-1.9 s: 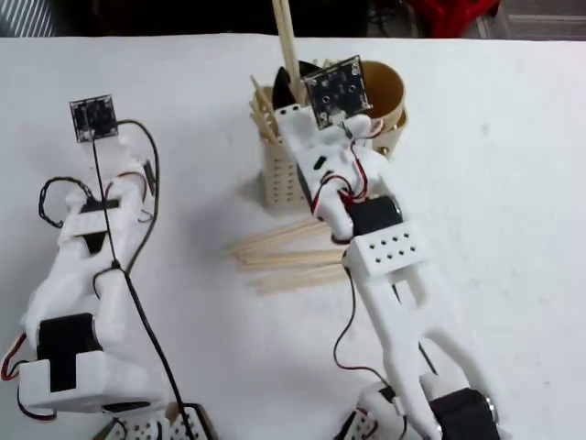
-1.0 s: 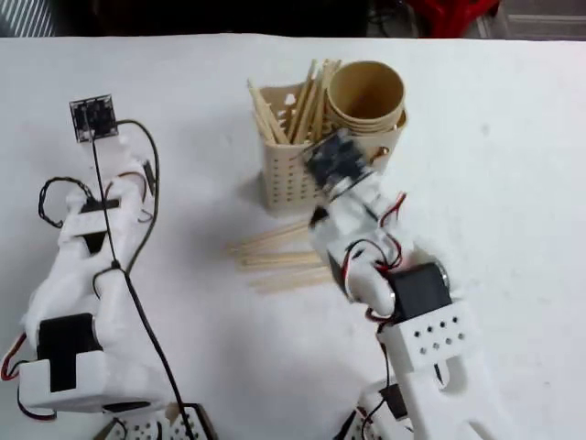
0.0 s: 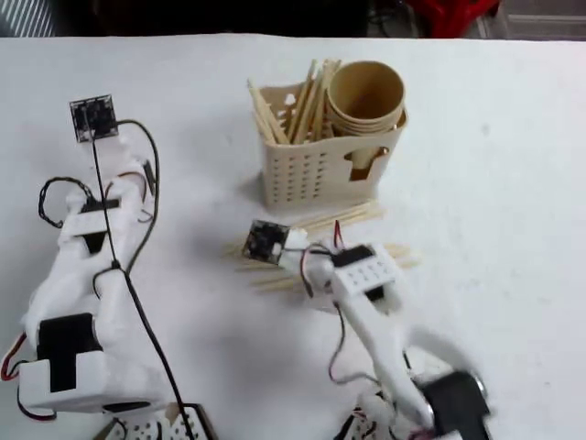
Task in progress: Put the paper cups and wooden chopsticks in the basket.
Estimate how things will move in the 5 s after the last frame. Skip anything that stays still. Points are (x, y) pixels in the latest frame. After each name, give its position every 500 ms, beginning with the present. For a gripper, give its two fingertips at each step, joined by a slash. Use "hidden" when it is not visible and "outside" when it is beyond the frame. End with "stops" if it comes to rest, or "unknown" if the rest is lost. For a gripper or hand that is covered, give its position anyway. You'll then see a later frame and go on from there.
pair of wooden chopsticks: (334, 274) (332, 268) (320, 240) (324, 216) (287, 99) (273, 48) (295, 50) (288, 97) (282, 134) stops
pair of wooden chopsticks: (319, 254) (318, 246) (316, 240) stops
right gripper: (316, 288)/(323, 262) (316, 275)/(320, 260) (316, 246)/(319, 237) (309, 214)/(316, 205) (278, 102)/(290, 94) (252, 18)/(266, 13) (285, 31)/(301, 33) (301, 75)/(327, 73) (317, 144)/(348, 134) (309, 245)/(327, 222) (270, 261)/(281, 231)

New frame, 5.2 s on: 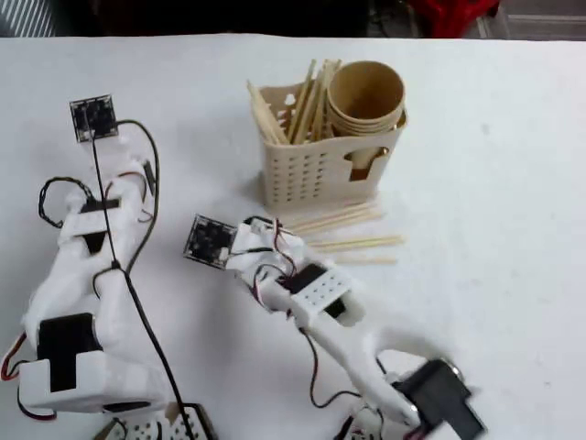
beige perforated basket: (328, 148) (328, 148) (328, 148) (328, 148) (328, 148) (328, 148) (328, 148) (325, 148) (314, 153) (295, 161) (281, 168)
stack of brown paper cups: (364, 106) (364, 106) (364, 106) (364, 106) (364, 106) (364, 106) (364, 106) (362, 108) (348, 116) (326, 130) (310, 142)
bundle of wooden chopsticks: (299, 124) (299, 124) (299, 124) (299, 124) (299, 124) (299, 124) (299, 124) (296, 124) (284, 127) (267, 131) (254, 135)
pair of wooden chopsticks: (304, 125) (304, 125) (304, 125) (304, 125) (304, 125) (304, 125) (304, 125) (301, 125) (292, 129) (277, 135) (266, 140)
pair of wooden chopsticks: (282, 134) (282, 134) (282, 134) (282, 134) (282, 134) (282, 134) (282, 134) (278, 135) (267, 135) (251, 135) (239, 134)
pair of wooden chopsticks: (316, 240) (316, 240) (316, 241) (318, 243) (318, 244) (318, 245) (318, 245) (317, 247) (317, 251) (319, 254) (320, 258)
wooden chopstick: (321, 248) (321, 248) (322, 249) (322, 251) (322, 253) (322, 254) (322, 254) (320, 255) (321, 257) (322, 261) (323, 264)
wooden chopstick: (316, 260) (316, 260) (316, 261) (319, 261) (321, 261) (324, 261) (323, 261) (321, 262) (322, 263) (324, 267) (325, 269)
wooden chopstick: (299, 225) (299, 225) (302, 226) (314, 230) (315, 232) (316, 233) (316, 234) (318, 232) (319, 229) (316, 232) (313, 235)
wooden chopstick: (308, 233) (308, 233) (309, 234) (314, 238) (315, 238) (316, 239) (316, 239) (315, 241) (313, 244) (311, 247) (309, 249)
right gripper: (249, 257)/(260, 224) (248, 252)/(265, 222) (267, 255)/(285, 232) (303, 253)/(320, 234) (351, 247)/(370, 232) (399, 240)/(421, 230) (406, 217)/(430, 217) (391, 217)/(414, 214) (390, 226)/(410, 219) (382, 233)/(402, 223) (380, 239)/(401, 227)

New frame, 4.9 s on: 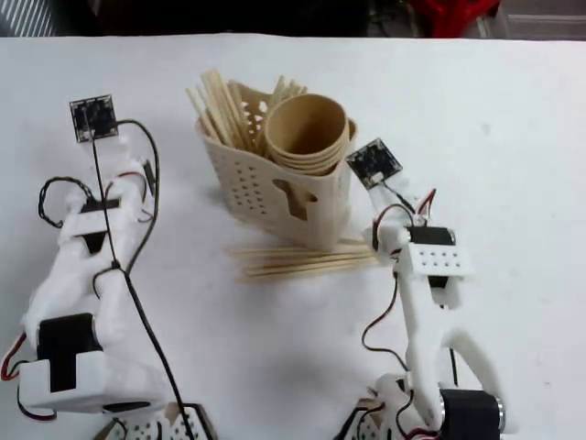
beige perforated basket: (279, 168) (289, 168) (289, 168) (289, 168) (287, 165) (282, 161) (285, 154) stops
stack of brown paper cups: (307, 141) (324, 144) (325, 143) (325, 143) (320, 141) (314, 138) (319, 123) (324, 119) stops
bundle of wooden chopsticks: (252, 135) (263, 134) (264, 134) (264, 134) (258, 138) (250, 143) (255, 133) (260, 129) stops
pair of wooden chopsticks: (264, 140) (274, 141) (275, 141) (275, 141) (270, 142) (263, 143) (264, 133) (267, 131) stops
right gripper: (375, 240)/(396, 227) (402, 221)/(426, 213) (405, 169)/(436, 166) (364, 157)/(399, 153) (343, 153)/(374, 147) (343, 143)/(367, 137) (345, 125)/(363, 120) (348, 120)/(366, 113) (370, 140)/(400, 126) (347, 232)/(367, 212) (338, 277)/(356, 255)

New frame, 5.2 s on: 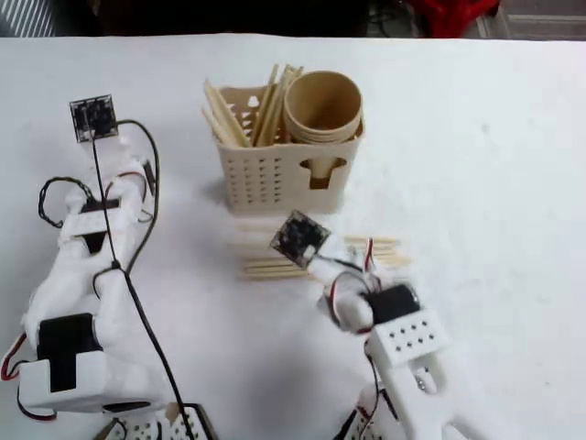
pair of wooden chopsticks: (320, 258) (320, 258) (320, 258) (320, 258) (320, 258) (321, 258) (322, 256) (324, 259) (316, 245) (279, 151) (242, 56)
wooden chopstick: (323, 264) (323, 264) (323, 264) (323, 264) (323, 264) (321, 264) (314, 264) stops
right gripper: (336, 290)/(353, 267) (332, 295)/(355, 270) (333, 296)/(356, 271) (332, 289)/(354, 262) (327, 275)/(340, 246) (320, 271)/(324, 247) (319, 262)/(321, 250) (322, 263)/(324, 254) (308, 245)/(314, 233) (264, 137)/(277, 131) (221, 30)/(239, 29)

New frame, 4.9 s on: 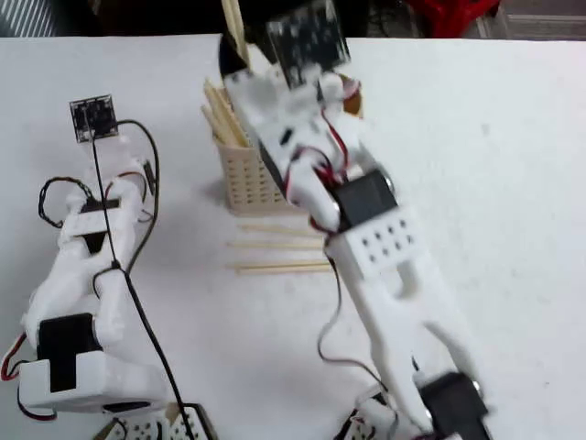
pair of wooden chopsticks: (245, 60) (231, 38) (229, 64) (237, 83) (237, 141) stops
wooden chopstick: (309, 264) (309, 264) (309, 264) (309, 264) (309, 264) (309, 264) (309, 264) (312, 260) (314, 256) (322, 243) (269, 153)
right gripper: (224, 35)/(243, 35) (209, 8)/(225, 5) (214, 47)/(230, 41) (230, 59)/(250, 50) (270, 121)/(296, 107) (312, 245)/(324, 223) (314, 269)/(318, 249) (314, 265)/(317, 250) (314, 261)/(316, 251) (309, 244)/(312, 236) (252, 139)/(260, 132)

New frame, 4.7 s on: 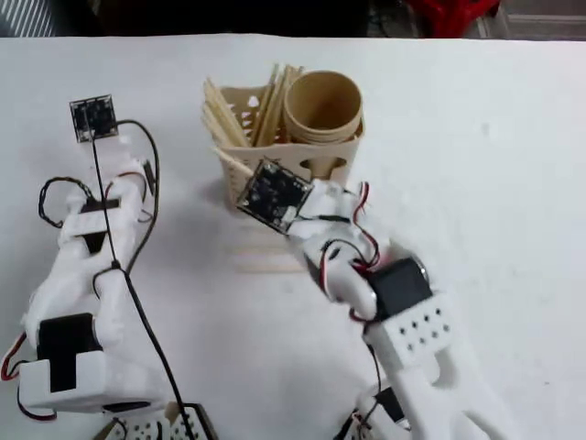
wooden chopstick: (296, 203) (251, 121) (222, 75) (234, 108) (250, 132) stops
wooden chopstick: (320, 269) (320, 269) (320, 269) (320, 269) (320, 269) (320, 269) (320, 269) (320, 271) (315, 259) (306, 209) (263, 82)
right gripper: (284, 201)/(290, 192) (231, 98)/(240, 92) (204, 53)/(214, 48) (217, 81)/(234, 73) (256, 160)/(273, 144) (296, 256)/(306, 233) (295, 274)/(300, 253) (295, 278)/(297, 266) (295, 261)/(297, 253) (283, 199)/(290, 190) (247, 67)/(257, 60)

